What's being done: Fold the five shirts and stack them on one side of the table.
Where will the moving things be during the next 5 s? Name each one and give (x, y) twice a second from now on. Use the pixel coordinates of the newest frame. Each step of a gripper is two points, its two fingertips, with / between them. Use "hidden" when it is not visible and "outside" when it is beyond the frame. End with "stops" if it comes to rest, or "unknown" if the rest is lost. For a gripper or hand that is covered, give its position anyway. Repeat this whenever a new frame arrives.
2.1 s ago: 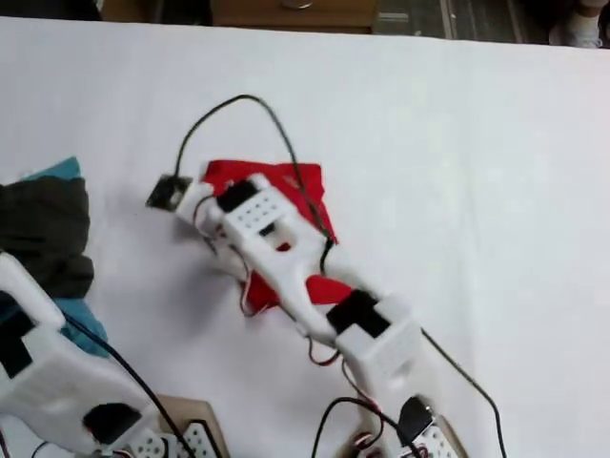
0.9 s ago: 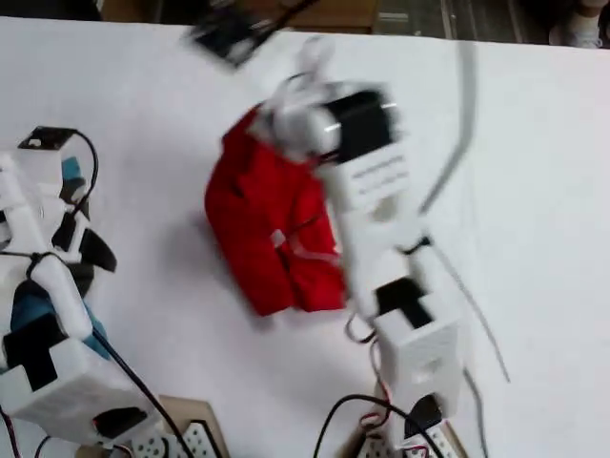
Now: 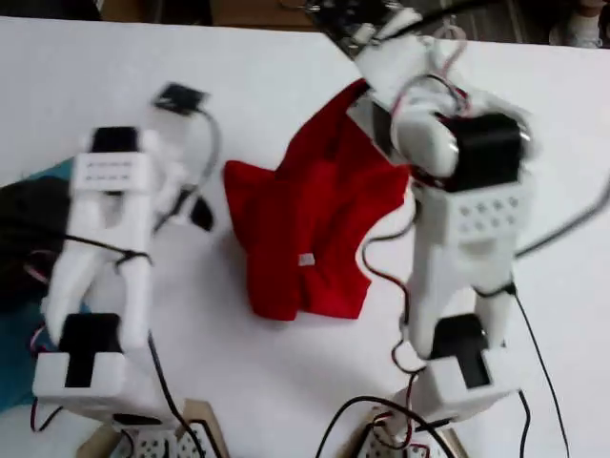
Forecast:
red shirt: (315, 204) (372, 204) (350, 203) (318, 224) (310, 263) (297, 263) (295, 263) (291, 263) (288, 266) (288, 270) (287, 260)
left gripper: (166, 230)/(211, 230) (276, 272)/(297, 294) (233, 224)/(246, 233) (188, 218)/(197, 222) (167, 267)/(177, 271) (153, 255)/(168, 262) (166, 249)/(179, 255) (171, 236)/(183, 241) (171, 243)/(190, 252) (186, 277)/(219, 295) (198, 256)/(209, 262)
right gripper: (379, 119)/(389, 114) (494, 122)/(502, 117) (483, 160)/(491, 158) (449, 203)/(457, 202) (450, 237)/(463, 235) (437, 237)/(468, 231) (417, 265)/(450, 254) (405, 281)/(438, 268) (402, 278)/(436, 265) (398, 275)/(430, 264) (402, 281)/(419, 273)

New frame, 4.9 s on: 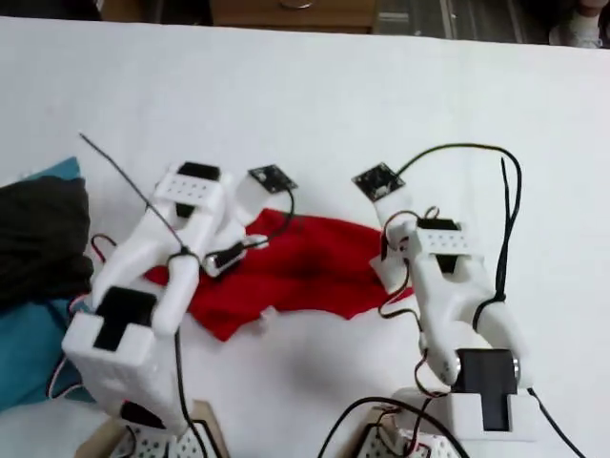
red shirt: (288, 268) (286, 229) (271, 221) (244, 216) (255, 210) (298, 192) (378, 196) (375, 223) (341, 230) (334, 227) (336, 245)
left gripper: (196, 273)/(208, 279) (205, 189)/(214, 194) (174, 185)/(185, 189) (133, 198)/(178, 203) (114, 223)/(159, 224) (108, 238)/(154, 240) (109, 241)/(157, 246) (96, 242)/(144, 244) (103, 241)/(151, 244) (129, 237)/(177, 245) (141, 233)/(189, 241)
right gripper: (401, 281)/(421, 273) (403, 278)/(412, 274) (402, 274)/(411, 270) (346, 260)/(356, 255) (364, 210)/(374, 206) (417, 155)/(427, 152) (477, 119)/(487, 115) (381, 162)/(392, 158) (349, 208)/(375, 200) (377, 231)/(405, 221) (369, 259)/(386, 251)

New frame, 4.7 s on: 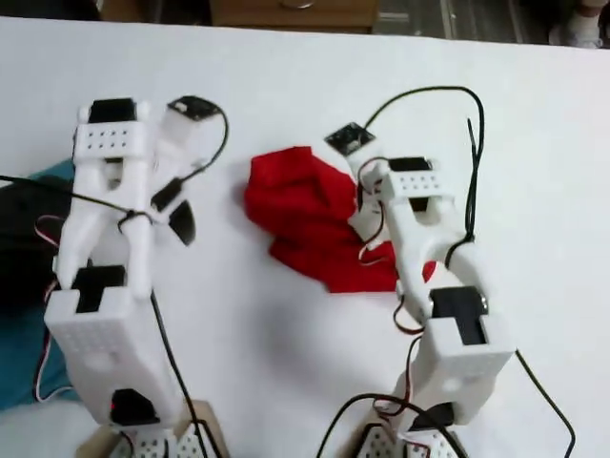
red shirt: (334, 227) (338, 256) (344, 272) (347, 275) (347, 275) (360, 249) (386, 245) (414, 244) (407, 235) (384, 216) (368, 213)
left gripper: (140, 236)/(188, 244) (142, 231)/(191, 239) (129, 231)/(177, 237) (119, 232)/(167, 237) (118, 234)/(166, 239) (121, 235)/(170, 240) (212, 233)/(254, 247) (307, 240)/(344, 262) (300, 269)/(317, 287) (269, 232)/(280, 239) (287, 239)/(299, 248)
right gripper: (375, 240)/(397, 231) (365, 272)/(379, 265) (353, 258)/(376, 247) (302, 234)/(335, 217) (296, 238)/(315, 227) (368, 153)/(377, 149) (436, 138)/(446, 137) (506, 137)/(515, 139) (511, 139)/(519, 141) (509, 154)/(518, 156) (504, 190)/(513, 192)

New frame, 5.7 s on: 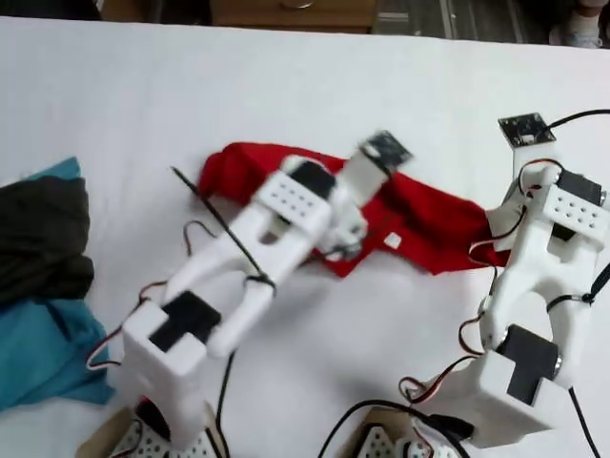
red shirt: (345, 209) (350, 209) (355, 209) (351, 199) (326, 198) (301, 204) (280, 213) (263, 219) (263, 227) (266, 228) (261, 222)
left gripper: (313, 248)/(327, 261) (296, 224)/(309, 234) (280, 199)/(291, 206) (252, 173)/(262, 177) (198, 178)/(206, 183) (154, 191)/(162, 197) (156, 208)/(164, 212) (129, 235)/(136, 239) (118, 242)/(126, 246) stops
right gripper: (498, 240)/(507, 242) (496, 240)/(506, 242) (495, 239)/(504, 241) (477, 208)/(487, 210) (457, 210)/(466, 210) (434, 236)/(444, 233) (383, 272)/(396, 266) (349, 283)/(365, 273) (348, 304)/(359, 297) (351, 322)/(362, 315) (336, 302)/(346, 295)

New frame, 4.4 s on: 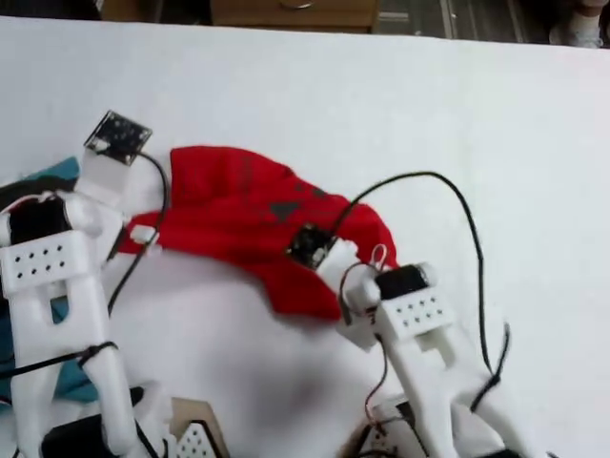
red shirt: (267, 229) (263, 225) (253, 210) (254, 213) (258, 219) (256, 218) (254, 217) (259, 218) (260, 219) (259, 216) (252, 204)
right gripper: (356, 323)/(367, 317) (331, 316)/(341, 308) (356, 247)/(367, 241) (348, 270)/(359, 263) (333, 305)/(345, 296) (325, 294)/(337, 285) (317, 283)/(329, 274) (312, 310)/(328, 299) (311, 313)/(329, 299) (316, 267)/(330, 258) (335, 190)/(347, 184)

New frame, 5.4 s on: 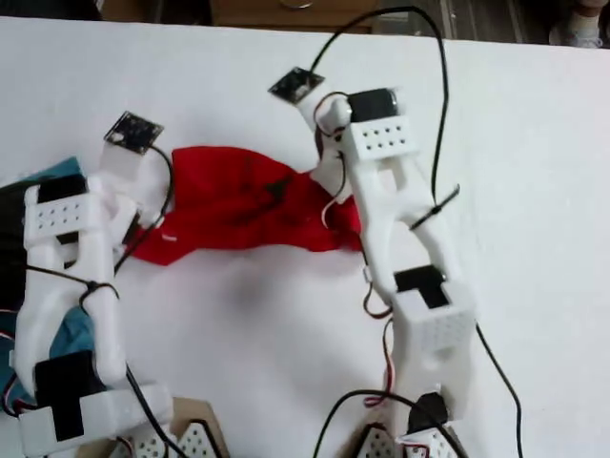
red shirt: (252, 204) (253, 206) (254, 207) (253, 207) (252, 207) (252, 207) (250, 207) (258, 200) (277, 173) (268, 173) (267, 248)
left gripper: (126, 240)/(133, 244) (126, 240)/(133, 244) (126, 240)/(133, 244) (126, 240)/(133, 244) (126, 240)/(133, 244) (126, 240)/(133, 244) (126, 240)/(133, 244) (120, 221)/(128, 225) (91, 164)/(100, 168) (52, 129)/(61, 136) (0, 153)/(6, 164)
right gripper: (335, 188)/(349, 181) (335, 226)/(353, 216) (335, 264)/(356, 251) (324, 259)/(345, 246) (313, 254)/(334, 241) (306, 252)/(325, 240) (320, 247)/(332, 239) (355, 190)/(365, 184) (417, 117)/(426, 112) (492, 102)/(501, 99) (588, 122)/(595, 118)

